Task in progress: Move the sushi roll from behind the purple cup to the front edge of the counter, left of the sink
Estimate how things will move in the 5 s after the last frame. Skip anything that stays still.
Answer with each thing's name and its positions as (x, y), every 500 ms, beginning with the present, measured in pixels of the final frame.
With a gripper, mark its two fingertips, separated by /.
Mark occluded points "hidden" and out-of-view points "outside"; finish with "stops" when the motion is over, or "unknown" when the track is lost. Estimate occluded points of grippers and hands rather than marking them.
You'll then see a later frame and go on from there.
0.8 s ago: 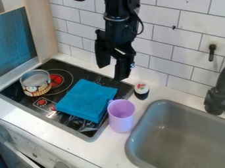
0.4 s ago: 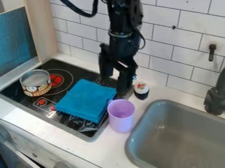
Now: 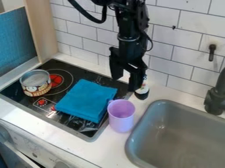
sushi roll: (141, 91) (141, 91) (141, 91) (141, 91) (142, 91) (142, 91) (140, 79) (126, 85) (109, 101) (105, 125) (101, 143)
black robot gripper: (118, 78)/(134, 90) (129, 76)/(146, 88) (139, 77)/(155, 88) (134, 81)/(151, 92) (133, 86)/(149, 96) (136, 90)/(149, 98) (133, 79)/(147, 86) (119, 85)/(134, 92) (100, 102)/(118, 108) (96, 126)/(114, 133) (92, 143)/(109, 151)

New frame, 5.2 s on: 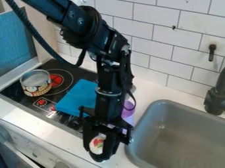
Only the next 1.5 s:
black robot gripper: (90, 149)/(108, 158) (87, 149)/(106, 158) (78, 134)/(102, 144) (70, 120)/(98, 130)

